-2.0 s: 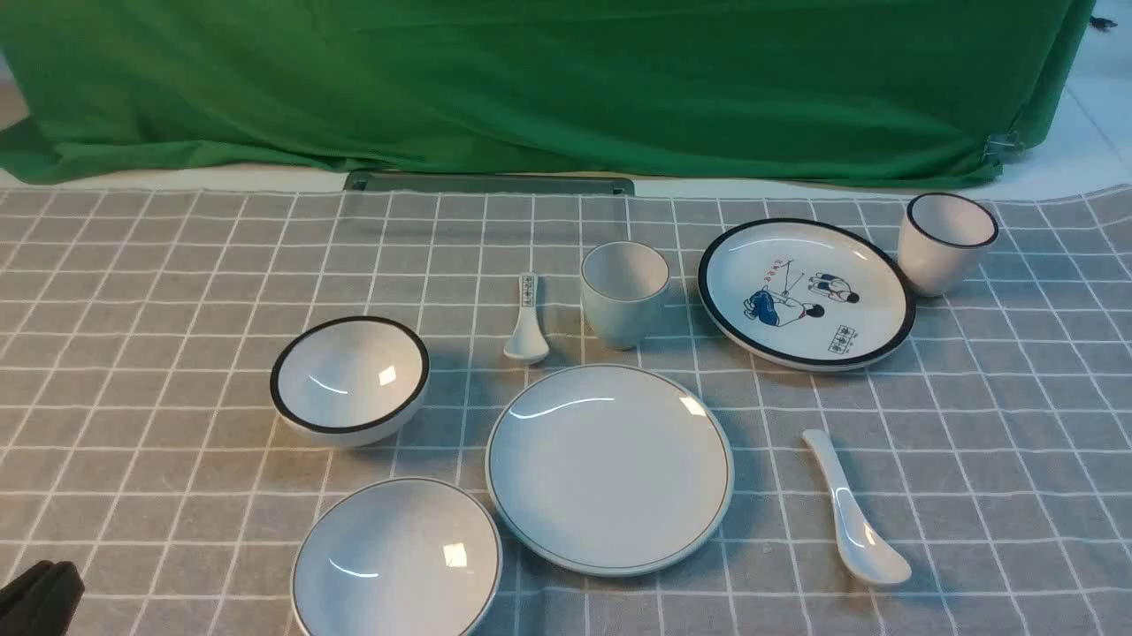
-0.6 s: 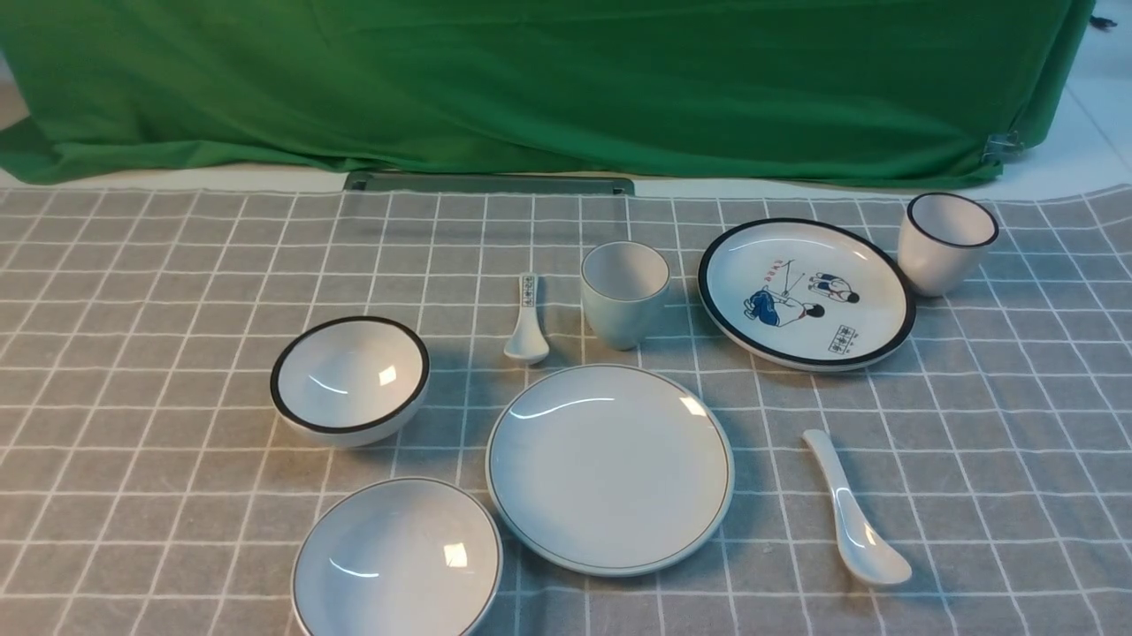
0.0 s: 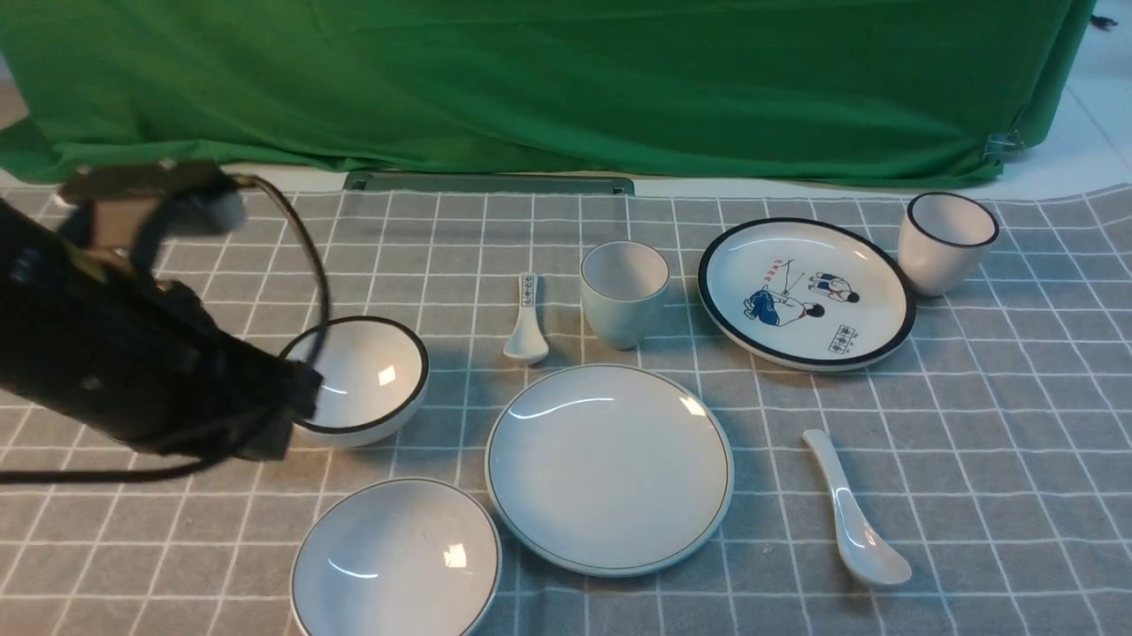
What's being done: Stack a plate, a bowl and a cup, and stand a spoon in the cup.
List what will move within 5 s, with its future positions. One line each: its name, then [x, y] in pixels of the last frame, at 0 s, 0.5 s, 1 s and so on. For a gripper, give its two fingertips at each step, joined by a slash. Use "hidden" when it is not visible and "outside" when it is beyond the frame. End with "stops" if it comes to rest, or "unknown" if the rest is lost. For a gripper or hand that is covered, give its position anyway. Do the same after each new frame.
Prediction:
white bowl with thin rim: [396, 562] [396, 562] [416, 531] [520, 415] [620, 441] stops
white cup with thin rim: [624, 293] [624, 293] [624, 293] [624, 293] [624, 293] [624, 293] [624, 293] [619, 299] [619, 316] [614, 408] [618, 410]
robot's left gripper: [254, 418]/[254, 418] [300, 502]/[332, 511] [316, 557]/[352, 566] [451, 365]/[455, 366] [547, 423]/[551, 424] [518, 377]/[575, 387] [550, 218]/[613, 219] [576, 282]/[582, 282] [574, 325]/[579, 326] [571, 381]/[578, 383] [530, 333]/[578, 348]
robot's right gripper: outside outside outside outside outside outside outside outside outside outside [1037, 356]/[1063, 349]

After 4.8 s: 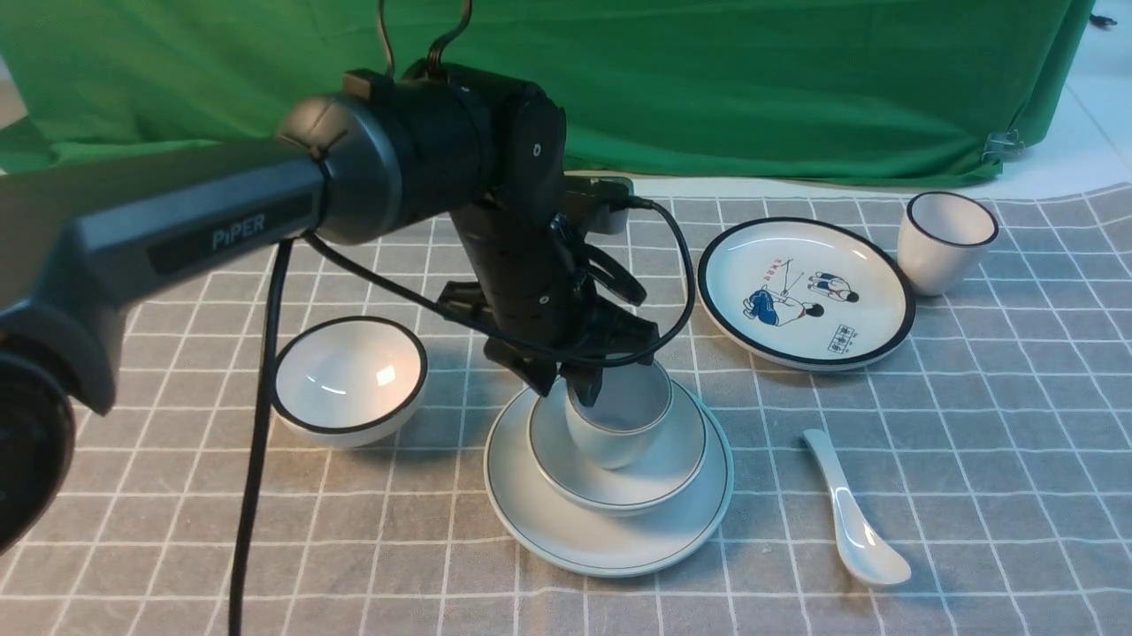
large plain white spoon: [856, 514] [856, 514] [856, 514] [739, 387] [636, 295] [609, 339] [600, 364] stops
robot's left gripper: [548, 379]/[594, 392] [479, 248]/[484, 249] [286, 456]/[287, 456] [269, 442]/[270, 442] [278, 421]/[280, 422] [276, 421]/[278, 421] [270, 423]/[272, 423] [288, 395]/[290, 396] [214, 463]/[216, 464] [169, 511]/[171, 512] [134, 479]/[136, 480]
robot's right gripper: outside [842, 387]/[891, 363] [748, 426]/[792, 408] [707, 153]/[731, 144] [577, 162]/[602, 150] [546, 254]/[569, 241] [564, 261]/[623, 221] outside outside stops

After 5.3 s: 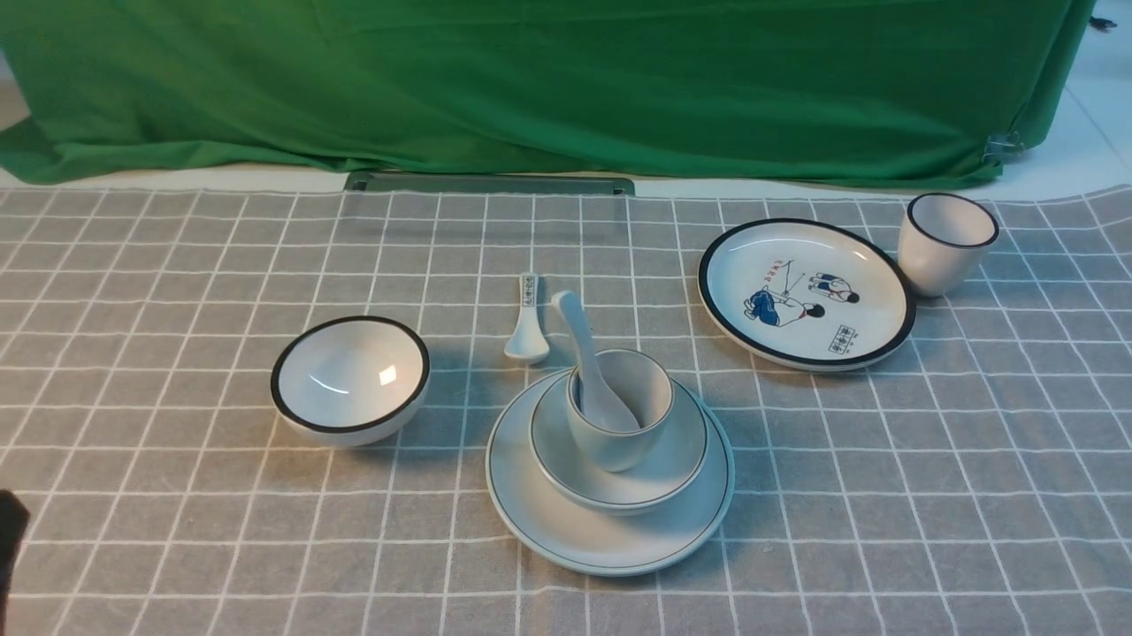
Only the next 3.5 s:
robot's left gripper: outside [22, 589]/[25, 590] stops

